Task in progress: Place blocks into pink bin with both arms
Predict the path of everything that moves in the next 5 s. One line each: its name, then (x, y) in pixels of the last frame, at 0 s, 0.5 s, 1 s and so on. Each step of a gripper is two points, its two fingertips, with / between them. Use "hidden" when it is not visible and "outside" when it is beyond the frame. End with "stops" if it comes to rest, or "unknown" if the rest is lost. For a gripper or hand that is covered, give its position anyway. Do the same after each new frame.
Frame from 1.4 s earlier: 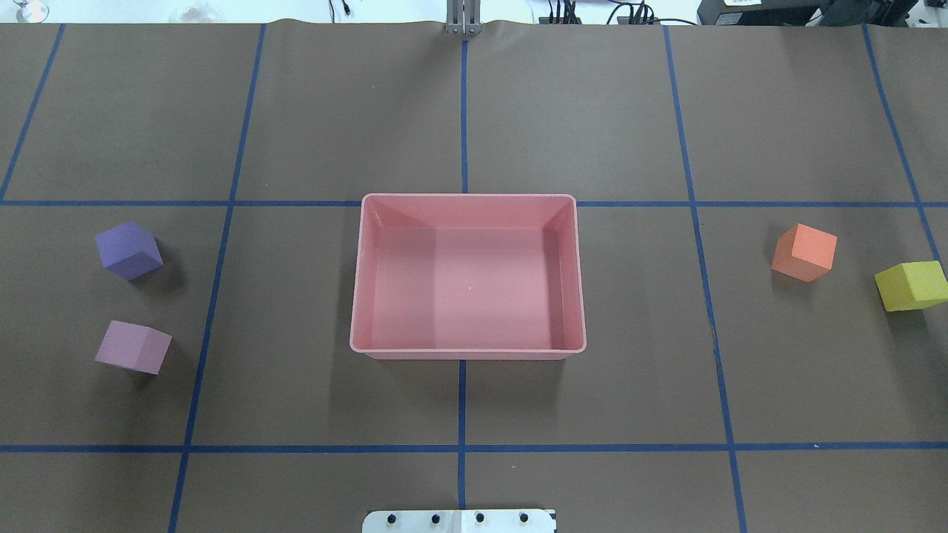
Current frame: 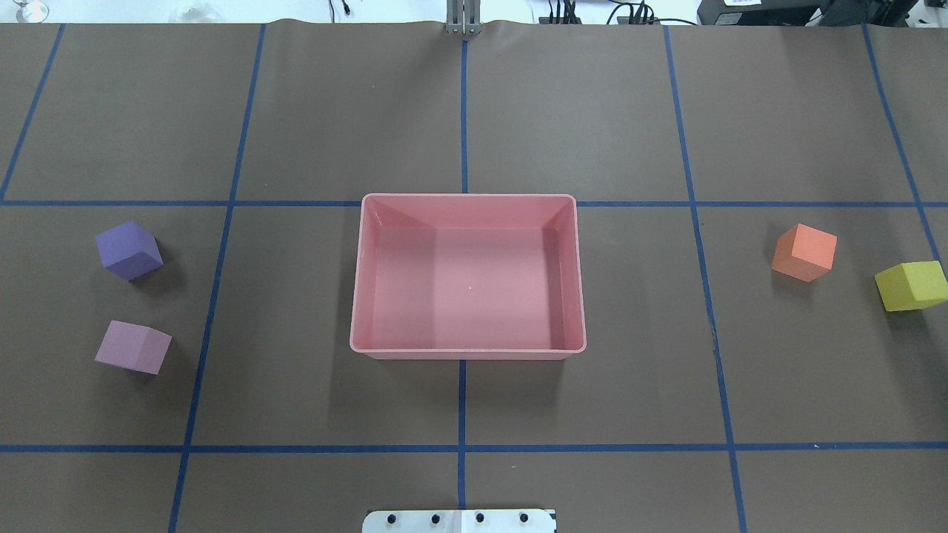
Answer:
light pink block: (133, 346) (133, 346) (133, 346) (133, 346) (133, 346) (130, 344) (123, 337) (133, 321) (221, 263) (315, 216) (392, 229)
robot's left gripper: outside outside (13, 257)/(69, 257) (81, 305)/(137, 307) (98, 323)/(153, 327) (105, 337)/(160, 342) (119, 341)/(155, 345) (104, 321)/(137, 321) (191, 257)/(230, 252) (296, 207)/(343, 194) (375, 221)/(422, 203)
robot's right gripper: outside outside outside outside outside outside outside outside outside (895, 198)/outside (817, 227)/(868, 238)

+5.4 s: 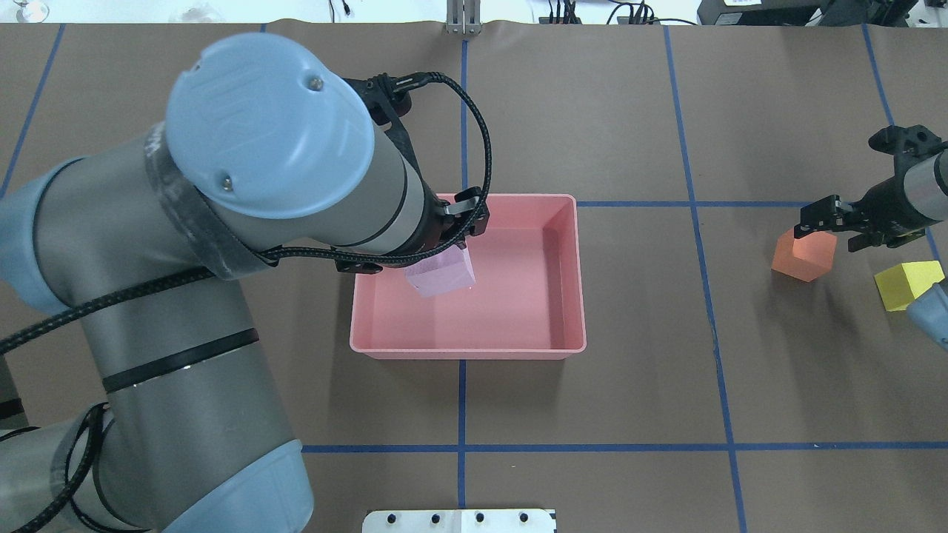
light pink block: (438, 266) (448, 278) (458, 290) (460, 301) (463, 312) stops
orange block: (804, 252) (804, 252) (804, 252) (812, 244) (820, 237) (817, 209) (789, 168) (683, 161) (584, 203) (535, 233) (524, 241)
robot's left gripper: (412, 257)/(458, 241) (421, 269)/(466, 254) (433, 282)/(478, 268) (465, 296)/(506, 282) (455, 297)/(526, 273) (431, 245)/(506, 226) (264, 181)/(341, 184) (164, 183)/(235, 194) (71, 179)/(144, 188) (14, 178)/(90, 178) (30, 188)/(99, 176)
robot's right gripper: (796, 234)/(846, 246) (781, 244)/(831, 254) (783, 254)/(833, 264) (787, 253)/(833, 262) (796, 243)/(831, 250) (811, 207)/(843, 218) (768, 163)/(800, 177) (652, 155)/(693, 163) (550, 203)/(592, 202) (510, 236)/(551, 229) (501, 237)/(544, 230)

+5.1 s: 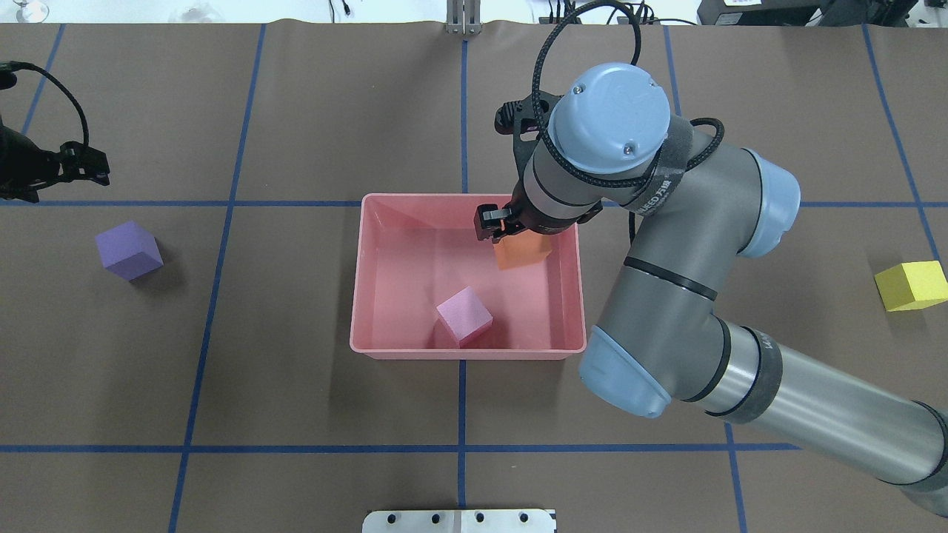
purple block: (129, 250) (129, 250) (129, 250) (129, 250) (130, 244) (148, 220) (191, 192) (253, 190) (315, 188) (348, 187) (368, 196)
orange block: (521, 243) (483, 258) stops
robot's left gripper: (38, 193)/(104, 180) (74, 226)/(136, 212) (85, 254)/(146, 240) (102, 254)/(159, 242) (120, 247)/(156, 239) (114, 221)/(155, 213) (181, 177)/(222, 165) (279, 170)/(317, 152) (323, 186)/(360, 166) stops
robot's right gripper: (497, 237)/(547, 228) (491, 231)/(553, 220) (505, 209)/(569, 201) (541, 180)/(605, 174) (637, 144)/(700, 135) (803, 159)/(862, 139) (939, 223)/outside (947, 250)/outside (932, 267)/outside (912, 273)/outside (897, 290)/(945, 281)

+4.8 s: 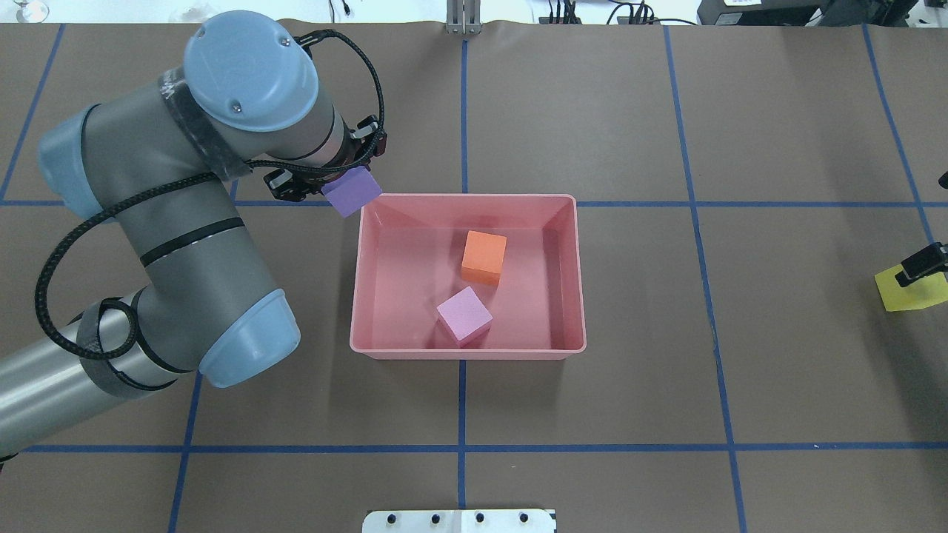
purple block: (348, 187) (406, 213) (464, 240) (511, 266) (527, 278) stops
yellow block: (912, 286) (912, 286) (912, 286) (911, 280) (912, 241) (892, 159) (778, 119) (619, 157) (492, 221) (434, 251) (426, 270)
robot's left gripper: (327, 188)/(364, 168) (343, 198)/(380, 178) (437, 238)/(474, 216) (476, 262)/(529, 233) (477, 258)/(537, 225) (399, 202)/(470, 183) (201, 124)/(276, 131) (65, 116)/(135, 136) outside/(12, 158) outside outside
robot's right gripper: (901, 282)/outside (892, 301)/(940, 291) (888, 299)/(936, 288) (886, 291)/(922, 283) (890, 259)/(921, 251) (877, 166)/(907, 165) (757, 107)/(795, 111) (579, 152)/(620, 158) (466, 226)/(507, 230) (411, 250)/(451, 252) (391, 255)/(446, 258)

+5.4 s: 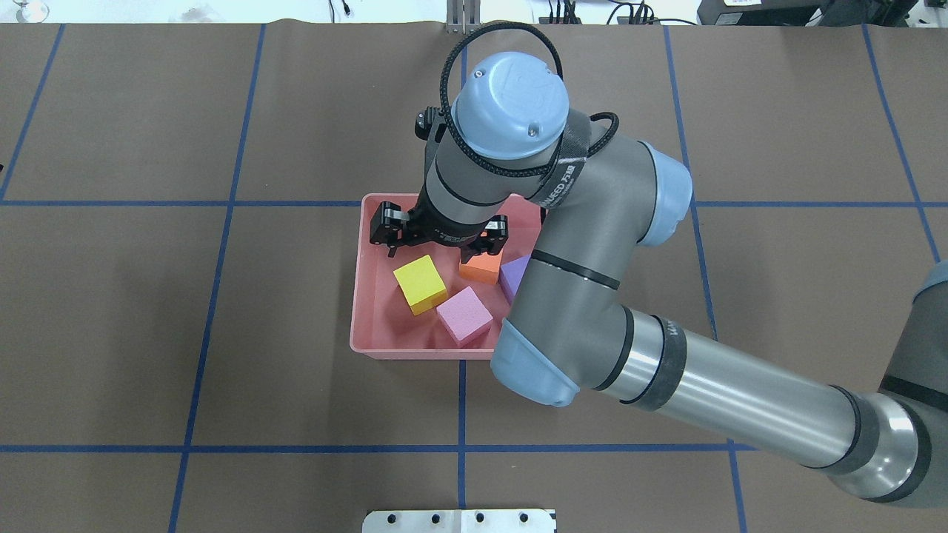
robot's right gripper: (395, 250)/(461, 256) (547, 186)/(612, 186) (791, 140)/(854, 131) outside outside outside stops

